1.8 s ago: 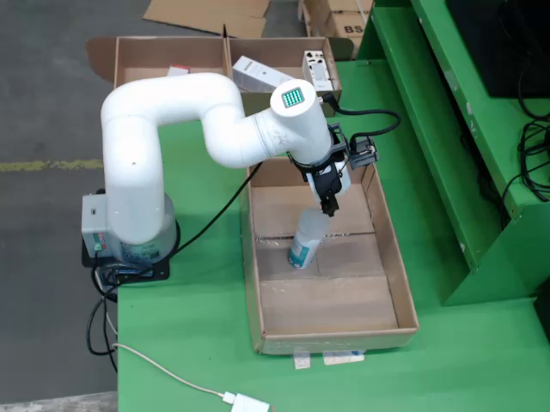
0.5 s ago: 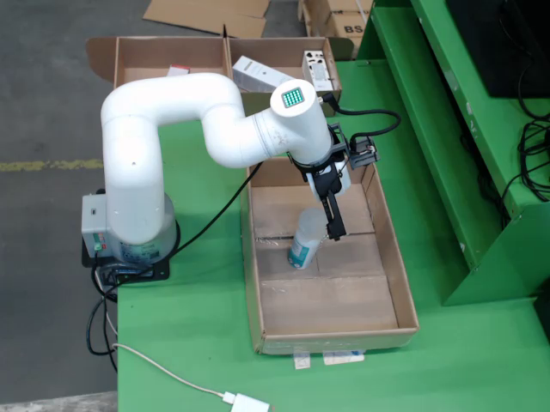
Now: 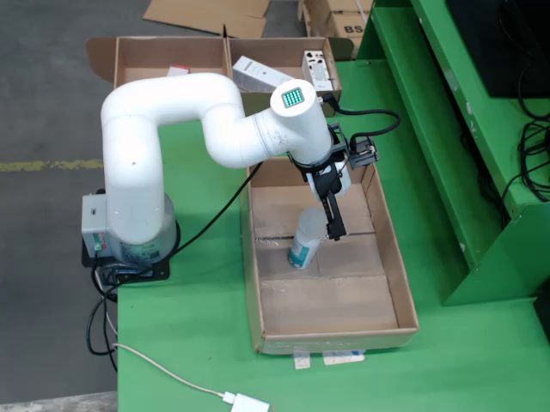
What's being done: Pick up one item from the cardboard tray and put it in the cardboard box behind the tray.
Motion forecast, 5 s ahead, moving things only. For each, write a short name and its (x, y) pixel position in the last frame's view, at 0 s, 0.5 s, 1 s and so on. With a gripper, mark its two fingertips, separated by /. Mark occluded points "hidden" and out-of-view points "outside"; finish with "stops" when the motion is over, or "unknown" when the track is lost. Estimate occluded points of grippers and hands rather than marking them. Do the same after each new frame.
black two-finger gripper: (334, 239)/(323, 189) (334, 239)/(323, 189) (334, 239)/(323, 189) (334, 239)/(323, 189) (334, 240)/(324, 190) (333, 243)/(323, 193) (332, 246)/(322, 195) (332, 249)/(323, 198) (333, 252)/(324, 200) (335, 254)/(326, 202) (336, 258)/(328, 205)

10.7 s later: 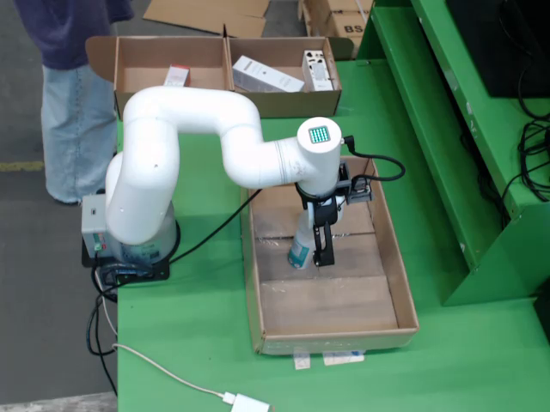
white spray bottle with teal label: (308, 239) (308, 239) (308, 239) (308, 239) (308, 239) (308, 239) (309, 238) (310, 233) (311, 227) (315, 219) (320, 210)
black two-finger gripper: (320, 265)/(315, 211) (320, 265)/(315, 211) (318, 260)/(315, 217) (317, 252)/(315, 225) (316, 251)/(315, 227) (316, 251)/(315, 227) (317, 250)/(315, 226) (318, 244)/(315, 220) (320, 239)/(316, 215) (324, 229)/(319, 206) (328, 220)/(322, 197)

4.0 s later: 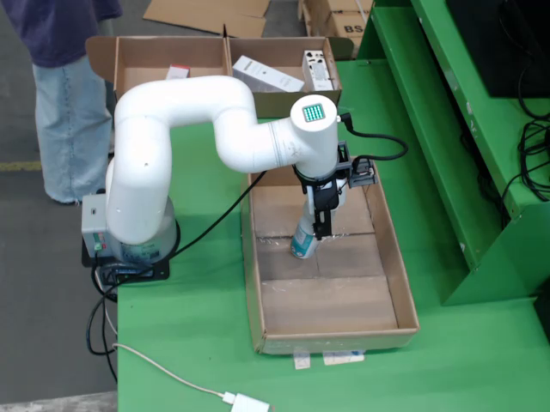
white spray bottle with teal label: (311, 227) (315, 219) (320, 210) (323, 203) (325, 197) (326, 193) (322, 185) (314, 172) (304, 157) (294, 142) (281, 124)
black two-finger gripper: (320, 239)/(316, 215) (324, 229)/(319, 206) (328, 220)/(322, 197) (331, 213)/(324, 190) (333, 207)/(326, 184) (334, 202)/(326, 179) (331, 193)/(321, 171) (326, 177)/(312, 157) (318, 159)/(300, 142) (309, 142)/(288, 125) (297, 119)/(273, 106)

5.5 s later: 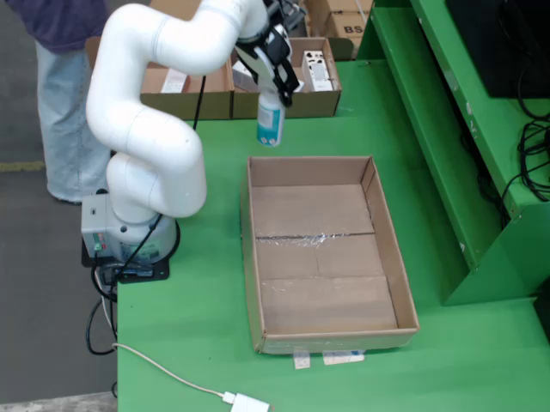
white spray bottle with teal label: (271, 112) (252, 100) (233, 86) (213, 69) (197, 47) (182, 26) (166, 4) (173, 33) (170, 64) stops
black two-finger gripper: (287, 106)/(260, 94) (268, 91)/(240, 81) (247, 75)/(217, 67) (227, 55)/(197, 51) outside outside outside (186, 20)/(155, 19) (184, 54)/(152, 52) stops

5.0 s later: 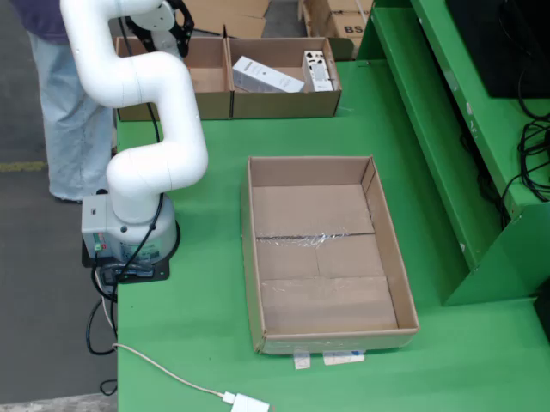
black two-finger gripper: (184, 56)/(152, 54) (184, 56)/(152, 54) (184, 56)/(152, 54) (192, 53)/(144, 51) (199, 49)/(134, 46) (199, 49)/(133, 46) (199, 49)/(133, 45) (199, 49)/(133, 45) (199, 49)/(133, 45) (199, 49)/(133, 45) (192, 25)/(125, 22)

